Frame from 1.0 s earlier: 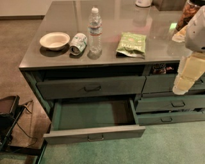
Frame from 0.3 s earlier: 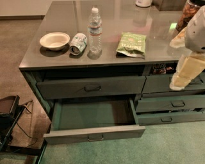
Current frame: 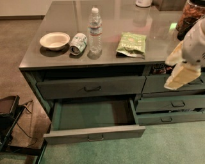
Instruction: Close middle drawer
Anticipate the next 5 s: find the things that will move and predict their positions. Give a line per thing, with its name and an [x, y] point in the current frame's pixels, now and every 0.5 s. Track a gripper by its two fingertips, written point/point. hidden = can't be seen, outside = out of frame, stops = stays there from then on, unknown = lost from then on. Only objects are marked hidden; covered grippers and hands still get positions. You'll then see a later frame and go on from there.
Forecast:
robot gripper: [167, 63]/[166, 86] [155, 94]/[155, 103] [152, 109]/[151, 113] [152, 116]/[152, 120] [146, 132]/[145, 135] [138, 148]/[137, 150] [136, 149]/[136, 152] [134, 148]/[134, 151] [130, 146]/[130, 148] [122, 143]/[122, 146] [119, 142]/[119, 145]

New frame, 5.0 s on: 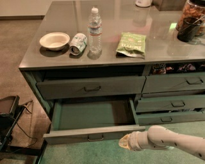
gray drawer with metal handle: [94, 120] [94, 120] [94, 120] [94, 119] [93, 117] [93, 114] [93, 111] [93, 110] stops
robot gripper: [119, 142]/[119, 145] [119, 141]/[119, 143] [119, 136]/[119, 139] [118, 133]/[118, 136] [117, 127]/[117, 130] [115, 121]/[115, 124] [112, 114]/[112, 117] [110, 112]/[110, 115] [108, 109]/[107, 112] [109, 111]/[109, 114] [112, 117]/[112, 120]

